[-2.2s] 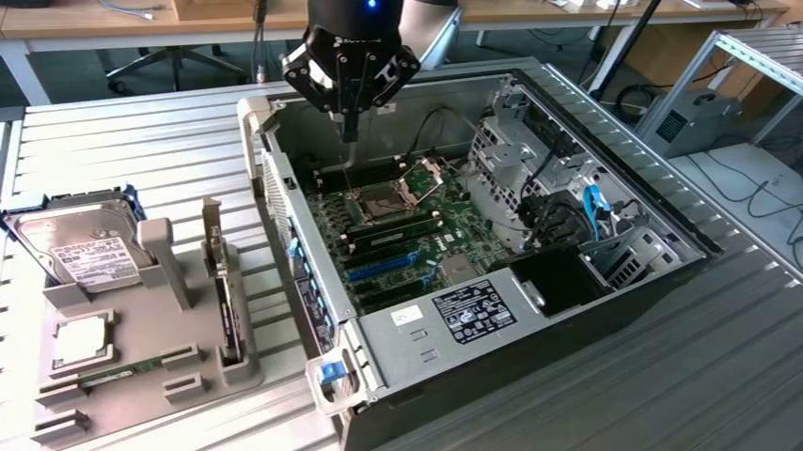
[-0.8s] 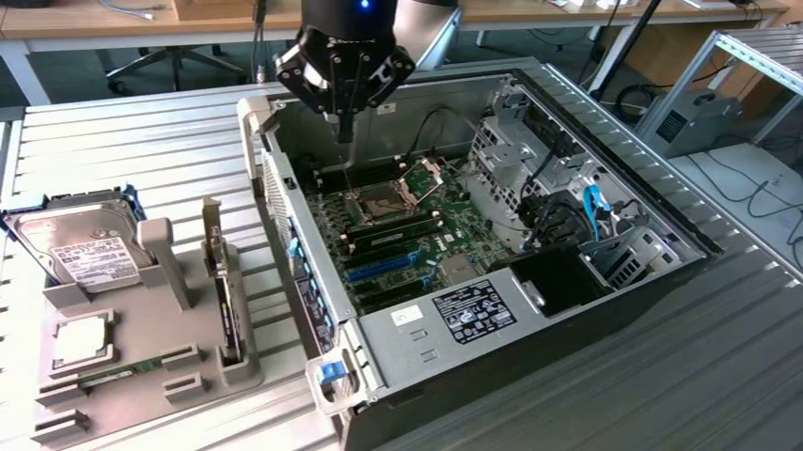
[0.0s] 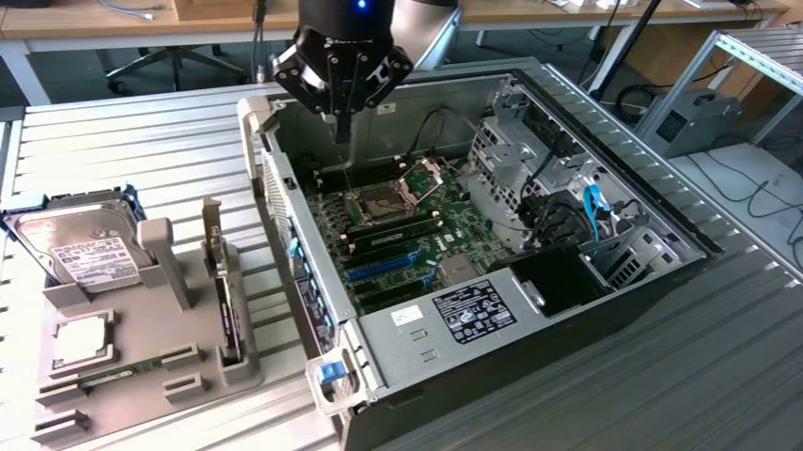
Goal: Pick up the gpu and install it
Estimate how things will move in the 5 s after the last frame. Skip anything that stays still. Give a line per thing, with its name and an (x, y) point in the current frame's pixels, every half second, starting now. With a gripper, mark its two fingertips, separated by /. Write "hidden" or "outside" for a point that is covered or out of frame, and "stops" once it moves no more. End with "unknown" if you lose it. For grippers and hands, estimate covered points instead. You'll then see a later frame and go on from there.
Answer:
gripper: (342, 137)/(341, 137) (340, 137)/(340, 137) (339, 137)/(338, 137) (336, 138)/(336, 138) (334, 138)/(333, 138) (332, 139)/(331, 139) (329, 139)/(328, 139) (327, 139)/(326, 140) stops

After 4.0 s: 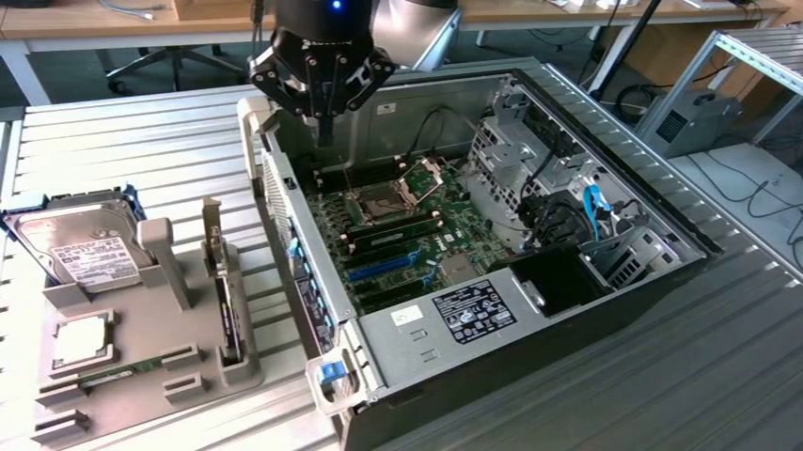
gripper: (325, 140)/(324, 140) (323, 140)/(322, 140) (320, 141)/(320, 141) (319, 141)/(318, 141) (316, 141)/(316, 141) (315, 142)/(314, 142) (312, 142)/(311, 142) (310, 142)/(309, 142) stops

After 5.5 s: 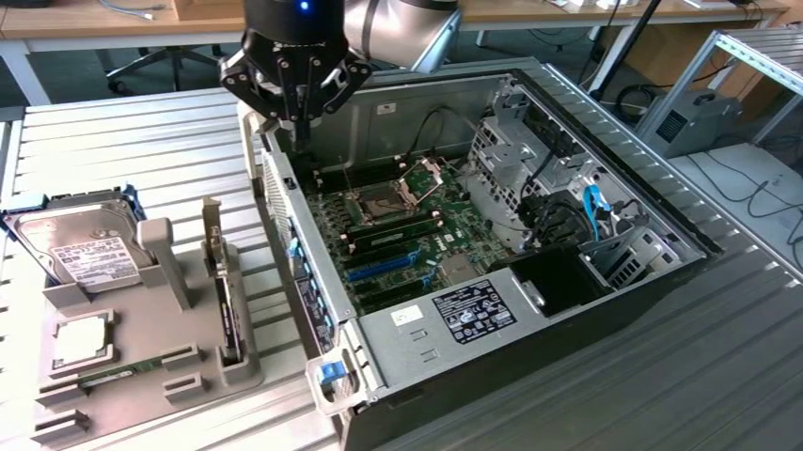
gripper: (303, 144)/(302, 144) (301, 144)/(300, 144) (299, 144)/(298, 144) (297, 145)/(296, 145) (295, 145)/(295, 145) (294, 145)/(293, 145) (292, 145)/(292, 146) stops

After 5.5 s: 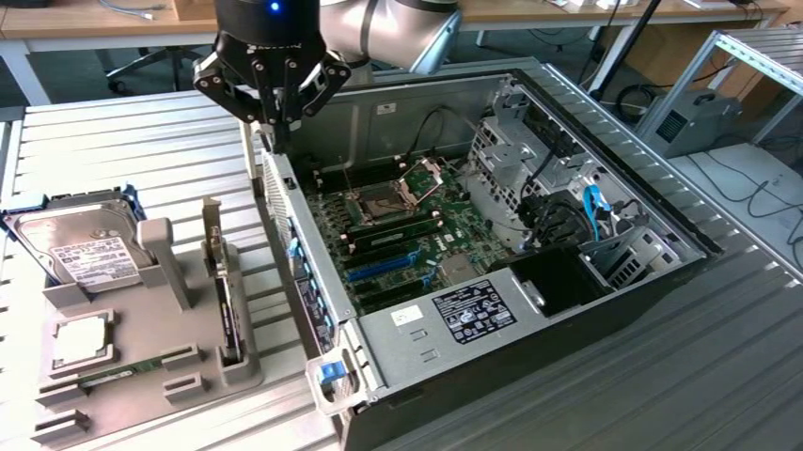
gripper: (284, 147)/(283, 147) (280, 148)/(279, 148) (277, 148)/(276, 148) (275, 149)/(274, 149) (269, 150)/(268, 150) (258, 152)/(257, 152) (253, 152)/(253, 153) (249, 153)/(248, 153) (244, 154)/(244, 154) (240, 155)/(239, 155) (236, 156)/(235, 156)

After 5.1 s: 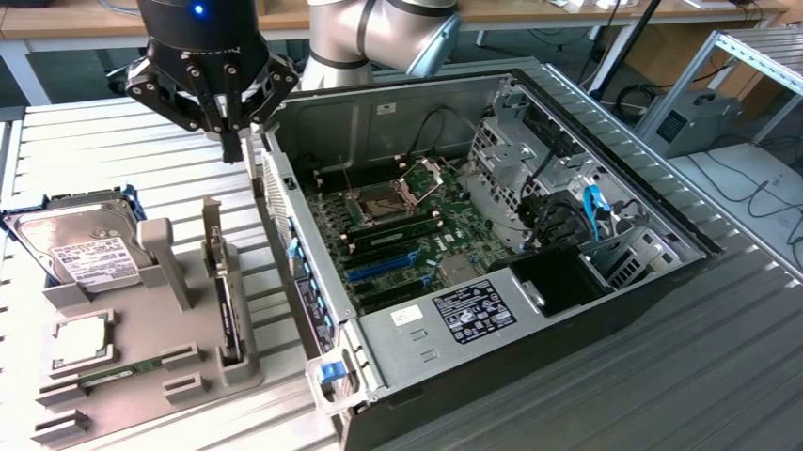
gripper: (235, 156)/(234, 156) (232, 156)/(231, 156) (228, 157)/(228, 157) (224, 158)/(224, 158) (220, 158)/(219, 159) (218, 159)/(218, 159) (218, 159)/(217, 159) (218, 160)/(218, 160) stops

